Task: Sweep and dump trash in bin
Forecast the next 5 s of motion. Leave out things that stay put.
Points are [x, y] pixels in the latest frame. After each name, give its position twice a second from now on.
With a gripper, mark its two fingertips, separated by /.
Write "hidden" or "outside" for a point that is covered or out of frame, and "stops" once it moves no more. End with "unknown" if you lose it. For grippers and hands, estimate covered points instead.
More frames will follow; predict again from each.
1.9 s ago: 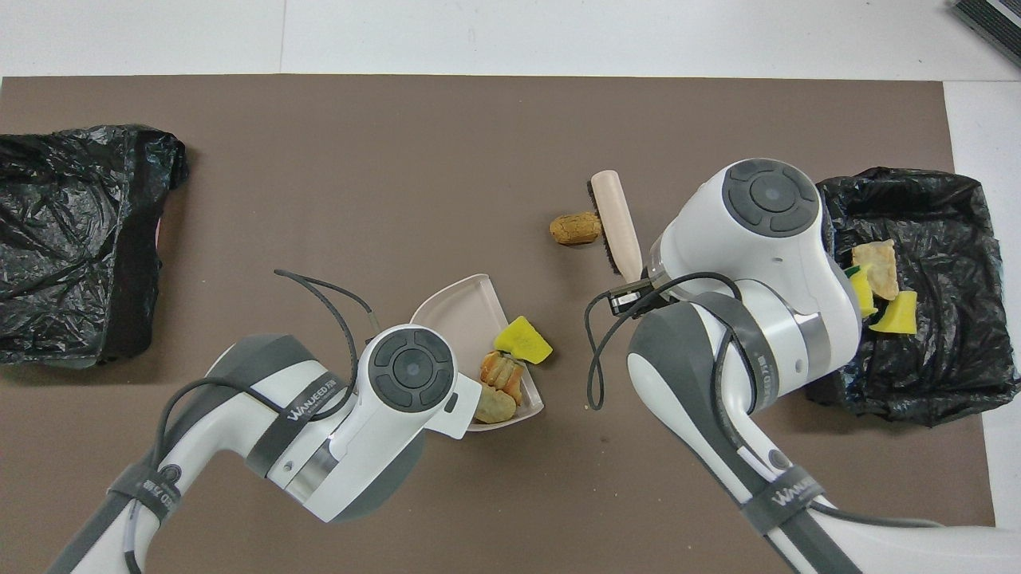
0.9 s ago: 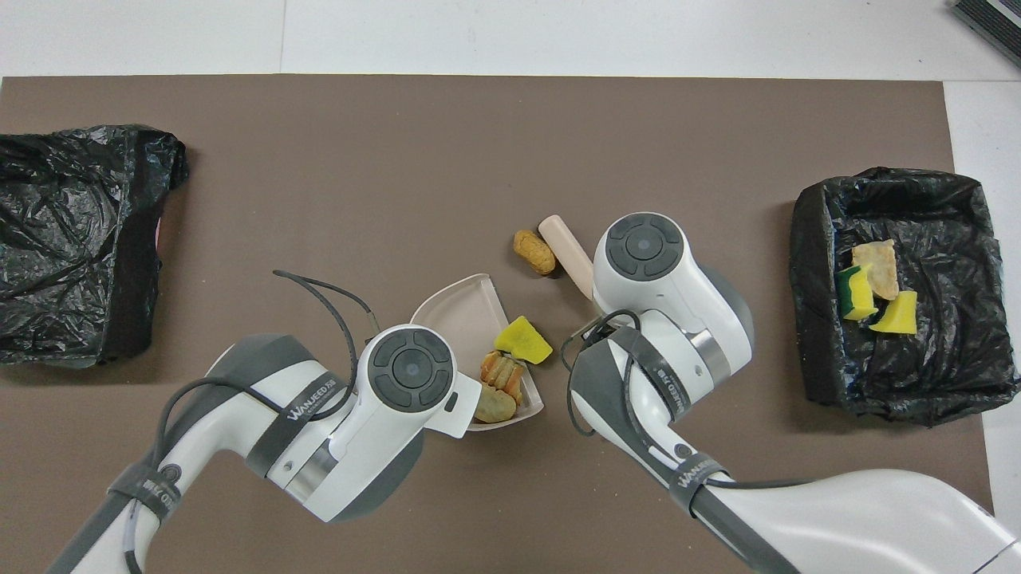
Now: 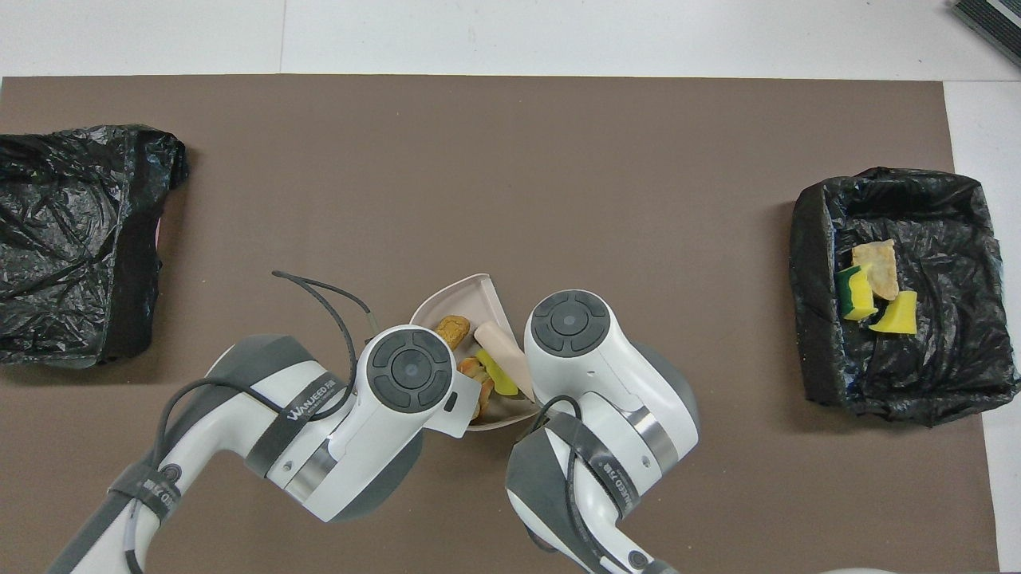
beige dustpan: [458, 352] [455, 349] [443, 340] [379, 314] [264, 290] [111, 259] [19, 245] [0, 247] hidden hidden hidden
beige hand brush: [550, 394] [571, 380] [584, 384] [548, 401] [492, 429] [464, 448] stops
brown oval nugget: [450, 333] [448, 327] [446, 316] [384, 287] [274, 261] [107, 235] hidden hidden hidden [80, 178] [77, 185]
yellow sponge piece: [496, 371] [504, 365] [502, 358] [444, 335] [337, 313] [182, 276] [45, 251] hidden [17, 261] [0, 268] [0, 268]
orange-striped bread piece: [475, 381] [472, 373] [466, 366] [404, 344] [296, 321] [141, 293] hidden hidden [12, 284] [65, 287] [65, 287]
pale fried food piece: hidden [453, 391] [443, 380] [374, 352] [258, 331] [102, 308] hidden hidden hidden [11, 297] [11, 297]
robot's left gripper: [393, 398]/[385, 379] [387, 383]/[382, 363] [383, 370]/[379, 349] [305, 336]/[303, 313] [183, 314]/[182, 289] outside outside outside outside outside outside
robot's right gripper: [581, 422]/[568, 434] [604, 412]/[590, 423] [624, 416]/[608, 426] [581, 438]/[562, 443] [511, 473]/[493, 476] [477, 483]/[459, 484] [510, 457]/[442, 459] [578, 409]/[504, 423] [690, 339]/[615, 368] [850, 285]/[772, 318] [923, 277]/[840, 300]

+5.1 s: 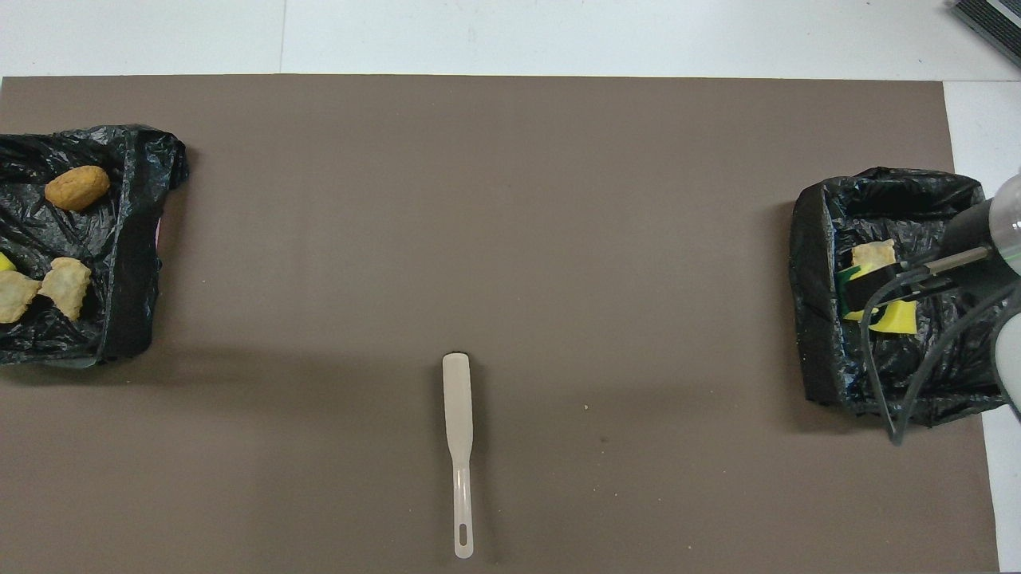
beige dustpan: hidden [45, 195] [166, 191] [260, 179] [338, 183] [403, 193] [428, 212] [439, 223] [443, 230] [447, 237] [448, 239]
robot's left gripper: outside outside [84, 254]/[65, 232] [230, 244]/[209, 234] [331, 238]/[310, 233] [403, 243]/[382, 240] [434, 257]/[413, 256] [446, 264]/[425, 264] [448, 272]/[428, 271] [455, 273]/[428, 273] [472, 271]/[413, 269]
robot's right gripper: [938, 277]/[854, 299] [974, 283]/[886, 297] [982, 290]/[891, 293] [972, 312]/[883, 310] [958, 294]/[871, 288] [954, 273]/[869, 271] stops

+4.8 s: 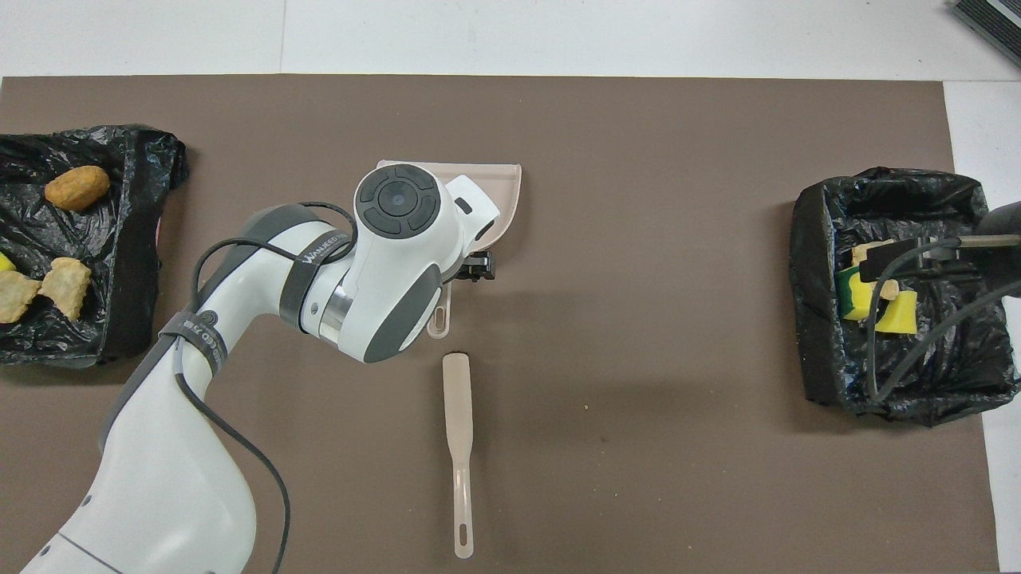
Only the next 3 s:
robot's left gripper: [470, 273]/[415, 271] [448, 250]/[386, 251] [320, 229]/[245, 228] [159, 256]/[65, 249] [74, 276]/outside [57, 286]/outside [55, 297]/outside

